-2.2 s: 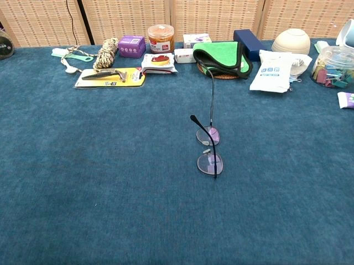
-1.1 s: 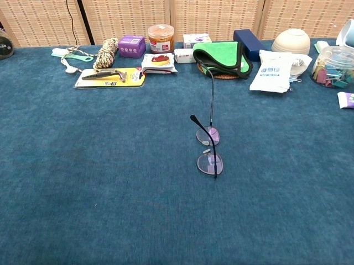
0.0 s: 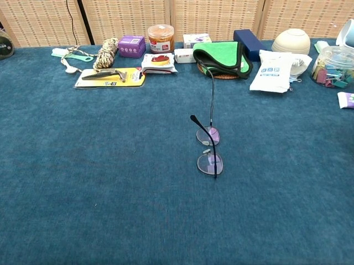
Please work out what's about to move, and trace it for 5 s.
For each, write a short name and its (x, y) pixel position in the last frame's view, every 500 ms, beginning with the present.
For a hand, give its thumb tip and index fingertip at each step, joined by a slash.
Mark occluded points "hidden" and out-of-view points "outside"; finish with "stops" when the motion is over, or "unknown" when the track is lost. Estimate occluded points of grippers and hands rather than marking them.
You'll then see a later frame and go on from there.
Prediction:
thin dark-framed eyeglasses: (210, 138) (210, 138) (210, 138) (210, 138) (210, 138) (210, 138) (210, 138) (208, 137) (200, 134) (186, 133) (178, 135)
silver and black robot hand: outside outside (21, 63)/(64, 34) (73, 84)/(134, 61) (124, 111)/(190, 100) (169, 132)/(242, 126) (197, 155)/(265, 155) (183, 150)/(241, 148) (156, 147)/(204, 140) (113, 149)/(155, 139) (78, 151)/(133, 127)

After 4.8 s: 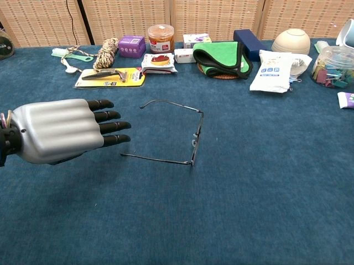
thin dark-framed eyeglasses: (178, 135) (178, 135) (178, 135) (178, 135) (178, 135) (176, 135) (153, 137) (141, 138) (145, 137) (160, 132) (163, 131)
silver and black robot hand: (87, 149)/(129, 139) (69, 154)/(140, 110) (105, 157)/(166, 96) (134, 163)/(199, 115) (146, 167)/(210, 128) (150, 168)/(202, 139) (148, 163)/(178, 142) (148, 157)/(165, 140) (148, 154)/(166, 135) (141, 159)/(178, 134) (130, 146)/(184, 96)

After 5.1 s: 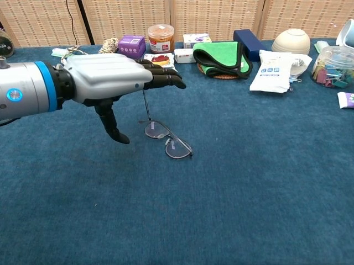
thin dark-framed eyeglasses: (163, 131) (163, 131) (163, 131) (163, 131) (163, 133) (165, 135) (164, 140) stops
silver and black robot hand: (128, 142)/(185, 87) (122, 113)/(169, 44) (124, 100)/(154, 59) (134, 115)/(164, 59) (145, 144)/(181, 84) (148, 167)/(191, 105) (159, 179)/(199, 116) (187, 145)/(205, 97) (198, 115)/(207, 100) (194, 112)/(203, 102) (172, 97)/(185, 81)

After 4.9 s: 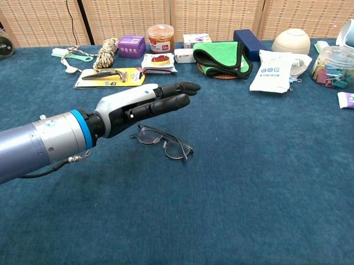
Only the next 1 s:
silver and black robot hand: (188, 100)/(200, 88) (106, 83)/(125, 52) outside

